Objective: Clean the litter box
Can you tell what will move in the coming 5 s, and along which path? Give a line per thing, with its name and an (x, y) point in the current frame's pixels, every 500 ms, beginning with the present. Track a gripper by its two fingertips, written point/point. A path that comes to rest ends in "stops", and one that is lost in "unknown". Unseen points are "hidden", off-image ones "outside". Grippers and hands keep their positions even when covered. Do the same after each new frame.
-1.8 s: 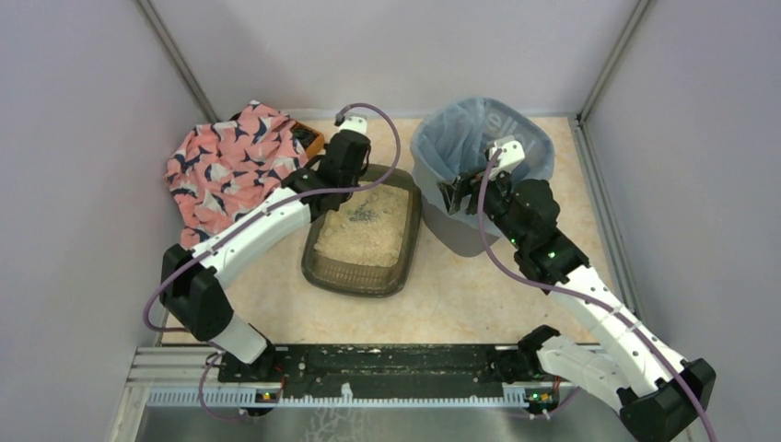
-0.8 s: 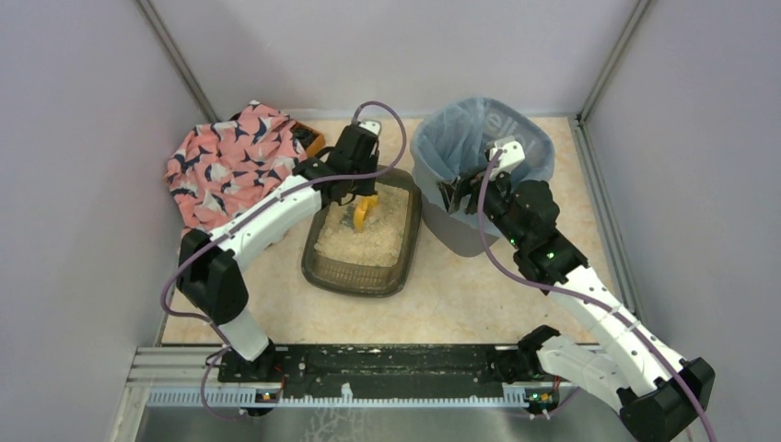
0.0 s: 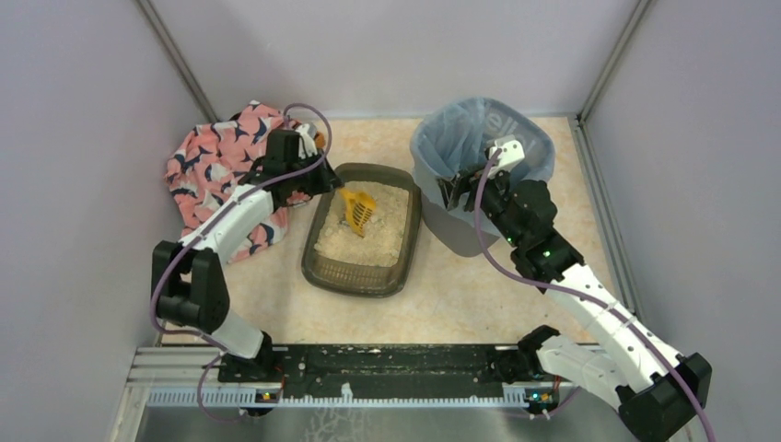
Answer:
robot's left gripper: (340, 186)/(344, 185) (350, 199)/(353, 198) (330, 209)/(332, 206) (320, 196)/(322, 194) (320, 201)/(321, 199) stops

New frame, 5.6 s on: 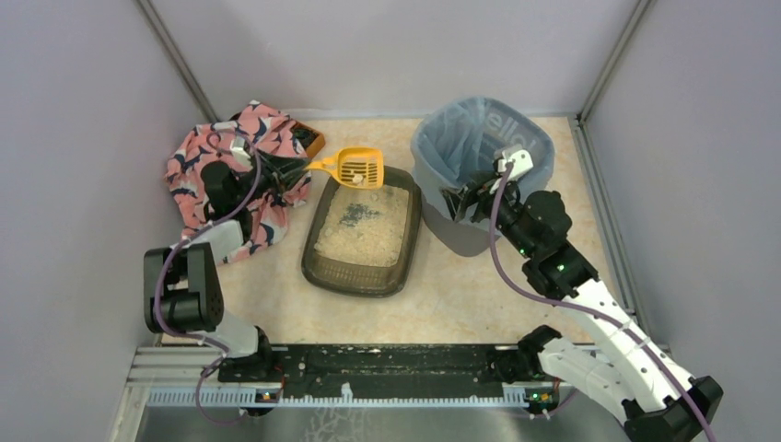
yellow slotted litter scoop: (345, 167) (359, 129) (378, 98) (444, 107) (453, 122) (449, 100) (387, 168) (347, 210) (347, 192) (354, 190) (366, 197)
robot's left gripper: (311, 163)/(310, 160) (313, 122)/(312, 119) (336, 91)/(335, 88) (413, 83)/(414, 82) (427, 112)/(428, 115) (414, 73)/(416, 76) (313, 97)/(317, 98) (324, 200)/(328, 198) (327, 164)/(330, 162) (333, 168)/(337, 167) (351, 181)/(354, 179)
robot's right gripper: (441, 186)/(470, 172) (444, 186)/(474, 170) (461, 177)/(494, 162) (464, 181)/(497, 166) (484, 179)/(519, 168) (471, 180)/(506, 168) (462, 183)/(495, 172) stops

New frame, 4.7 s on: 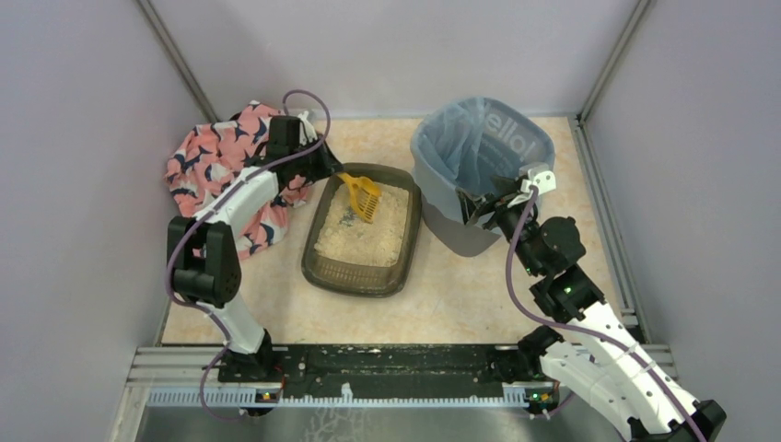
yellow slotted litter scoop: (358, 192) (372, 200) (369, 205) (357, 204) (347, 203) (347, 204) (348, 205) (351, 208) (353, 216) stops
robot's left gripper: (341, 171)/(345, 170) (357, 184)/(360, 183) (351, 192)/(353, 190) (327, 194)/(327, 191) (316, 194)/(315, 191) (314, 196)/(314, 193) (316, 203)/(315, 200) (318, 204)/(316, 201) (320, 211)/(319, 208) (316, 213)/(315, 211) (320, 218)/(320, 215)

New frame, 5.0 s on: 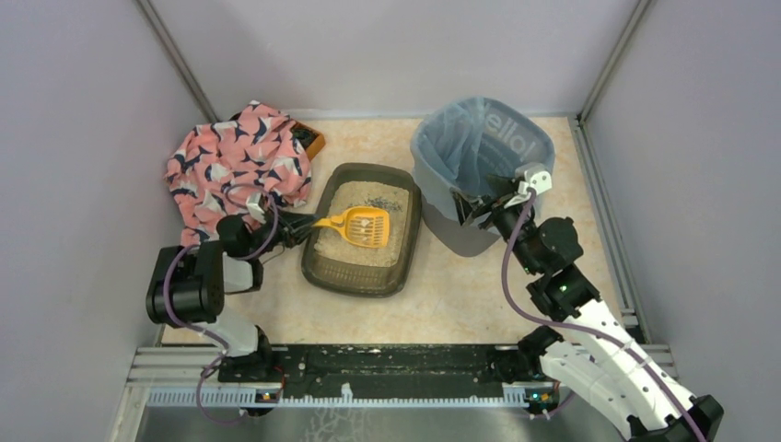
yellow slotted litter scoop: (353, 225) (345, 188) (359, 130) (399, 103) (434, 116) (451, 133) (420, 97) (372, 115) (338, 189) hidden hidden
robot's left gripper: (320, 219)/(320, 216) (311, 183)/(311, 180) (323, 117)/(322, 114) (357, 89)/(357, 86) (403, 99)/(404, 100) (429, 124)/(429, 129) (404, 87)/(406, 92) (316, 94)/(322, 96) (322, 173)/(328, 173) (340, 197)/(346, 198) (345, 198)/(350, 200)
robot's right gripper: (451, 187)/(483, 174) (455, 189)/(487, 176) (467, 191)/(500, 179) (478, 195)/(512, 183) (479, 196)/(514, 185) (477, 196)/(512, 185) (476, 196)/(511, 185) (472, 197)/(506, 185) (470, 197)/(503, 185) stops

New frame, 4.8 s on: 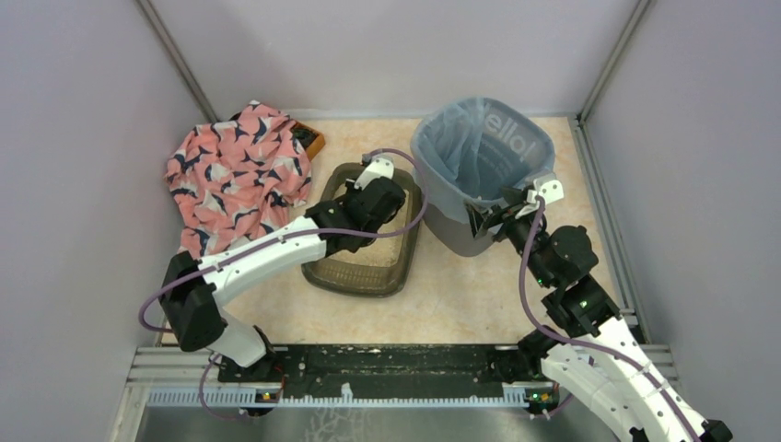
yellow slotted litter scoop: hidden (334, 198) hidden hidden hidden hidden (345, 199) (355, 197) (365, 201) (371, 207) (369, 211)
robot's left gripper: (351, 201)/(356, 203) (341, 195)/(346, 196) (339, 201)/(344, 202) (358, 206)/(362, 207) (369, 176)/(374, 177) (352, 179)/(357, 180) (346, 173)/(350, 173) (349, 176)/(354, 175) (350, 183)/(353, 182) (356, 191)/(359, 189) (358, 196)/(361, 194)

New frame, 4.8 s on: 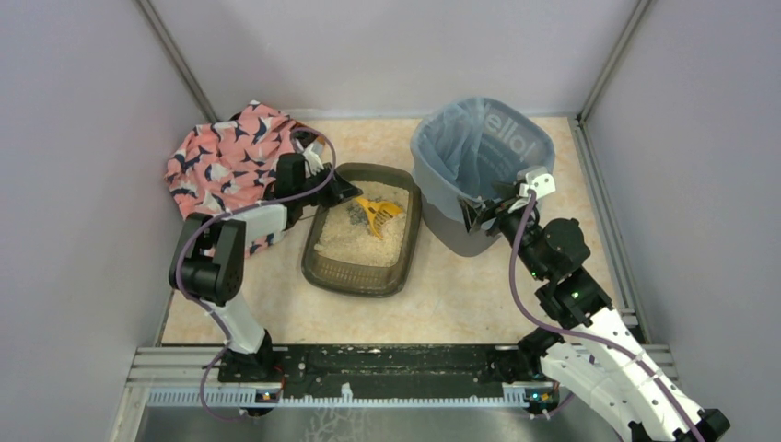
yellow slotted litter scoop: (372, 210) (366, 213) (362, 211) (358, 203) (354, 199) (352, 200) (350, 204) (357, 205) (362, 211) (363, 219) (359, 221)
robot's left gripper: (360, 195)/(362, 193) (348, 200)/(350, 198) (338, 198)/(339, 196) (331, 188)/(332, 185) (325, 189)/(325, 186) (317, 194)/(316, 191) (319, 199)/(318, 196) (325, 194)/(325, 192) (331, 199)/(330, 197) (331, 208)/(331, 205) (332, 212)/(331, 210)

